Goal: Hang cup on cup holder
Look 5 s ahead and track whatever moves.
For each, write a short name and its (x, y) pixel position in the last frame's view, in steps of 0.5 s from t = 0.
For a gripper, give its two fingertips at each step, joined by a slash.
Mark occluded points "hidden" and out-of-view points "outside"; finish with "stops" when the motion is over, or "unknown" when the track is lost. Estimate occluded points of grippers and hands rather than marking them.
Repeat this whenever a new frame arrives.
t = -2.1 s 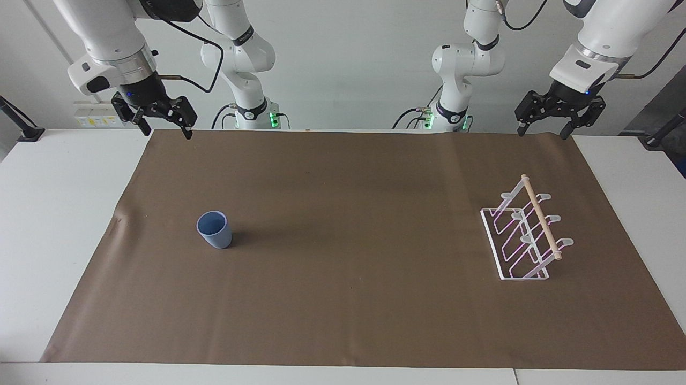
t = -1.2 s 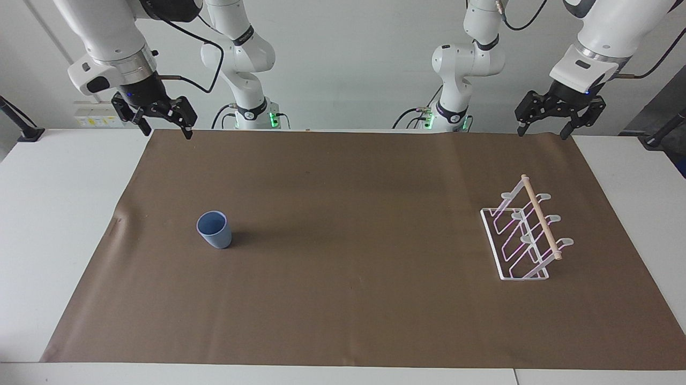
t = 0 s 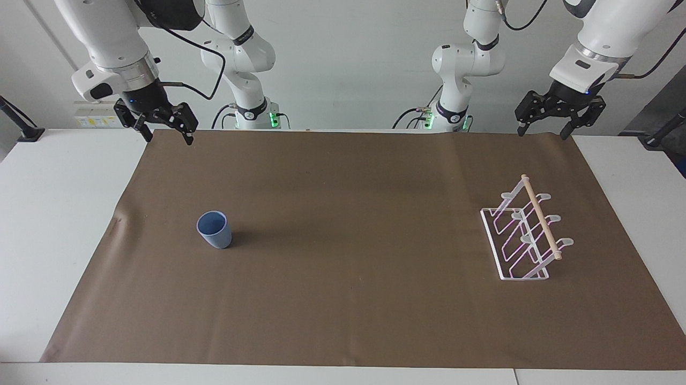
blue cup: (214, 230) (214, 230) (214, 230) (214, 230) (214, 230) (215, 230) (216, 230) (221, 232) (238, 220) (260, 206) (290, 183)
robot's left gripper: (523, 134)/(563, 136) (523, 134)/(563, 136) (523, 134)/(563, 136) (523, 134)/(563, 136) (523, 134)/(563, 136) (523, 134)/(563, 136) (523, 134)/(563, 136) (523, 134)/(563, 136) (523, 134)/(563, 136) (523, 134)/(563, 136) (508, 132)/(547, 134)
robot's right gripper: (153, 142)/(190, 144) (158, 177)/(194, 177) (170, 210)/(204, 209) (175, 224)/(208, 222) (178, 228)/(209, 227) (190, 230)/(209, 229) (200, 230)/(201, 230) (208, 230)/(209, 230) (221, 219)/(222, 219) (251, 200)/(252, 200) (283, 183)/(284, 182)

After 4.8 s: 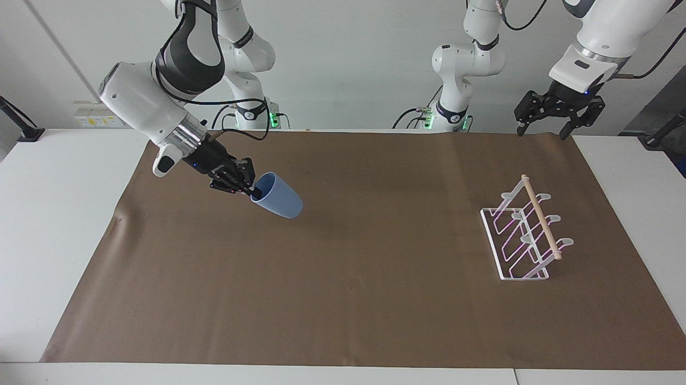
blue cup: (278, 196) (310, 163) (331, 140) (352, 129) (360, 127) (361, 128) (361, 128) (359, 131) stops
robot's left gripper: (517, 133)/(557, 136) (490, 130)/(525, 132) (456, 130)/(483, 130) (423, 133)/(438, 127) (411, 135)/(419, 128) (405, 141)/(409, 132) (396, 136)/(397, 123) (382, 141)/(379, 123) (380, 147)/(372, 127) (374, 150)/(365, 130) (372, 149)/(364, 131)
robot's right gripper: (276, 189)/(277, 188) (298, 165)/(298, 164) (317, 149)/(317, 147) (337, 141)/(337, 139) (346, 140)/(346, 139) (345, 141)/(345, 139) stops

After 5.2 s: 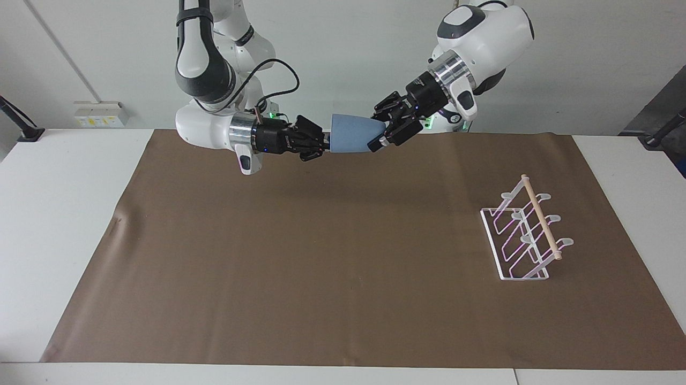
blue cup: (357, 134) (357, 133) (357, 133) (361, 130) (365, 133) (383, 149) (411, 168) (442, 183) (488, 199) (531, 224) (535, 237)
robot's left gripper: (371, 148)/(364, 131) (371, 146)/(364, 131) (372, 144)/(365, 129) (375, 143)/(368, 129) (380, 146)/(373, 132) (396, 156)/(389, 144) (430, 177)/(426, 166) (483, 196)/(484, 185) (516, 205)/(530, 196) (535, 229)/(554, 219) (538, 243)/(558, 233)
robot's right gripper: (343, 145)/(342, 144) (342, 145)/(342, 143) (343, 143)/(343, 142) (345, 146)/(345, 138) (344, 146)/(344, 132) (325, 152)/(325, 135) (285, 172)/(295, 151) (251, 184)/(276, 171) (214, 189)/(249, 184) (190, 169)/(228, 167) (169, 135)/(206, 138)

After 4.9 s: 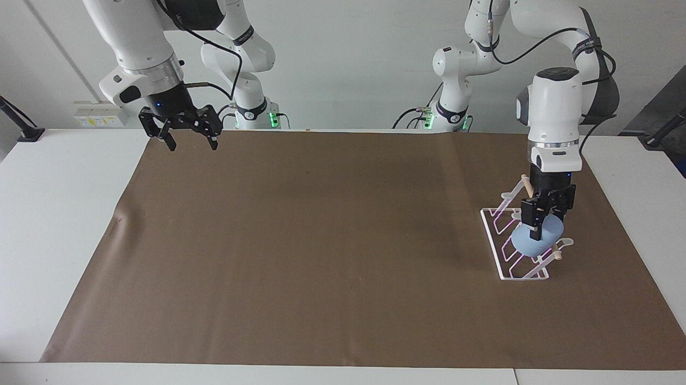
blue cup: (537, 235) (531, 243) (528, 243) (526, 242) (526, 242) (515, 250) stops
robot's left gripper: (539, 241)/(558, 231) (532, 246)/(551, 237) (529, 247)/(548, 238) (526, 247)/(545, 238) (527, 247)/(547, 237) (527, 245)/(552, 234) (534, 224)/(561, 210) (525, 201)/(557, 188) (523, 176)/(557, 170) (526, 156)/(564, 154) (525, 145)/(564, 146)
robot's right gripper: (170, 140)/(208, 141) (161, 131)/(197, 135) (154, 130)/(191, 135) (154, 131)/(191, 135) (156, 131)/(193, 135) (154, 127)/(192, 131) stops

